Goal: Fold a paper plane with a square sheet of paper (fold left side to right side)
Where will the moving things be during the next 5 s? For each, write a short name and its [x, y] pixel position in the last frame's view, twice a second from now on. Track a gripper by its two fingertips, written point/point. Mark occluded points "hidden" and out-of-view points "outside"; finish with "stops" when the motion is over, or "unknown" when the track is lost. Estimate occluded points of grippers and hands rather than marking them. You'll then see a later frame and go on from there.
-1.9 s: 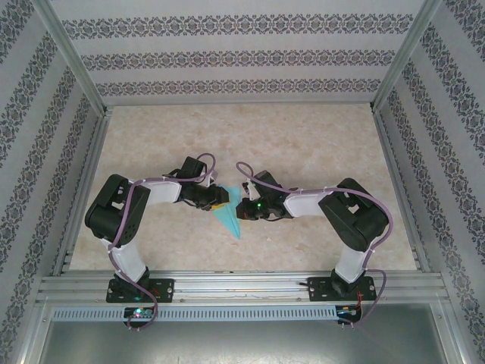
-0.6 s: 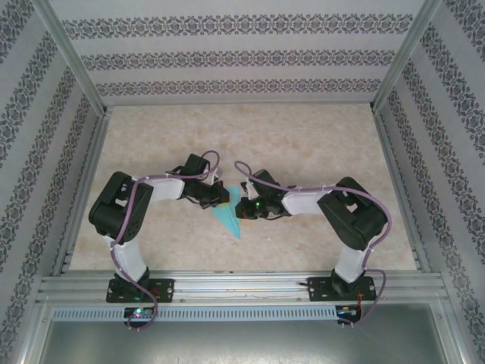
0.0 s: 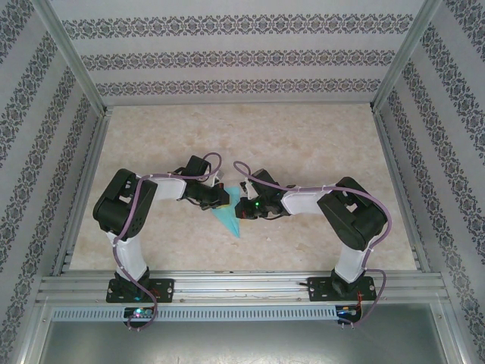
robot's right gripper: [236, 215]/[237, 215] [236, 213]/[240, 214] [238, 214]/[238, 214] [231, 224]/[231, 224] [233, 230]/[233, 230] [233, 233]/[234, 233] [233, 233]/[234, 233] [233, 234]/[234, 234] [234, 237]/[235, 237] [240, 241]/[241, 241] [232, 219]/[233, 219]

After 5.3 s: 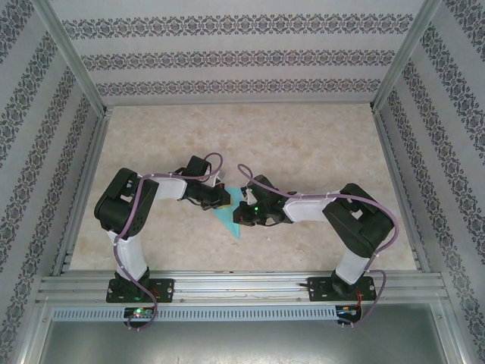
robot's left gripper: [231, 205]/[231, 205] [230, 204]/[232, 203] [226, 206]/[226, 206] [232, 211]/[232, 211] [232, 207]/[232, 207] [231, 205]/[231, 205] [228, 196]/[228, 196] [225, 189]/[225, 189] [219, 177]/[219, 177] [207, 174]/[208, 173] [228, 194]/[229, 193]

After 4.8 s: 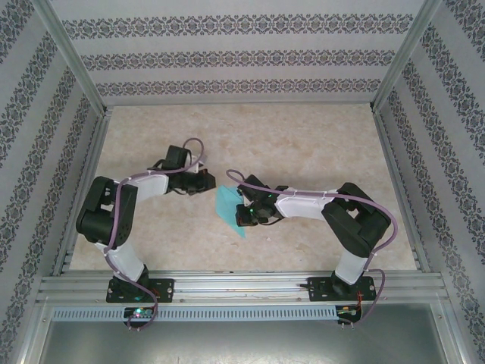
robot's left gripper: [216, 186]/[217, 185] [230, 196]/[230, 196] stops
robot's right gripper: [241, 223]/[241, 223] [240, 223]/[241, 223] [239, 219]/[240, 219] [231, 213]/[231, 213] [231, 215]/[231, 215] [232, 219]/[233, 219] [236, 227]/[236, 227] [244, 241]/[245, 241] [245, 214]/[254, 214] [238, 207]/[245, 207] [236, 207]/[243, 207]

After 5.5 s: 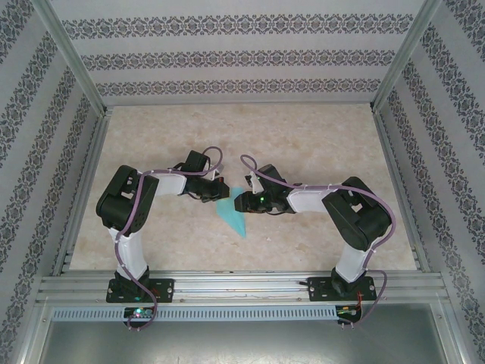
light blue folded paper: [232, 209] [232, 209] [232, 209] [233, 207] [237, 191] [243, 164] [238, 164] stops
robot's left gripper: [230, 196]/[230, 196] [230, 196]/[230, 196] [230, 196]/[230, 196] [229, 196]/[230, 196] [210, 162]/[219, 161] [222, 166]/[225, 164] [233, 165]/[235, 165] stops
robot's right gripper: [236, 206]/[244, 207] [236, 206]/[244, 206] [238, 206]/[243, 206] [240, 206]/[240, 206] [250, 185]/[250, 185] [253, 166]/[254, 166] [244, 168]/[245, 168] [244, 167]/[244, 167] [259, 166]/[265, 164] [239, 186]/[248, 185] [237, 180]/[240, 179]

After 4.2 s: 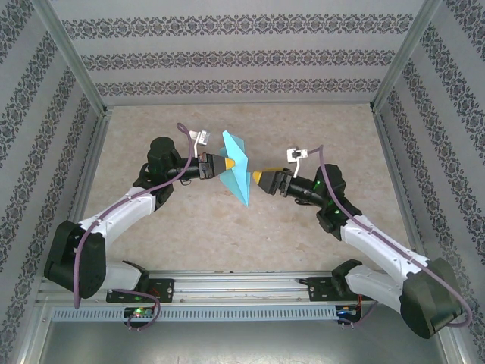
light blue folded paper: [235, 167] [236, 167] [237, 167] [238, 171] [243, 177] [246, 193] [245, 202] [244, 203] [243, 202] [243, 204] [246, 210]
robot's left gripper: [234, 163]/[234, 163] [236, 164]/[236, 164] [236, 164]/[237, 164] [215, 161]/[220, 162] [195, 163]/[205, 165] [181, 163]/[194, 165] [180, 171]/[194, 172] [208, 201]/[221, 196] [223, 200]/[236, 193] [234, 196]/[236, 195] [241, 201]/[241, 201]
robot's right gripper: [254, 174]/[262, 172] [235, 185]/[243, 185] [239, 178]/[240, 178] [243, 179]/[243, 178] [245, 187]/[247, 186] [251, 200]/[255, 196] [235, 220]/[253, 204] [264, 196]/[287, 195] [283, 198]/[305, 202] [288, 200]/[308, 205] [268, 203]/[280, 207]

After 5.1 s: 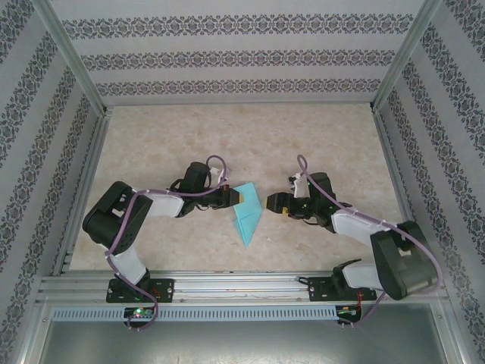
robot's left gripper: [243, 200]/[243, 200] [242, 203]/[243, 203] [242, 204]/[242, 204] [232, 200]/[236, 198] [219, 215]/[226, 212] [229, 228]/[235, 224] [238, 224]/[242, 221] [243, 222]/[246, 218] [246, 220]/[250, 216] [231, 209]/[238, 204] [239, 219]/[243, 218]
robot's right gripper: [265, 204]/[276, 208] [251, 199]/[259, 202] [250, 197]/[254, 199] [252, 199]/[252, 199] [253, 199]/[253, 199] [252, 200]/[252, 200] [252, 200]/[253, 200] [255, 199]/[255, 199] [257, 201]/[257, 201] stops

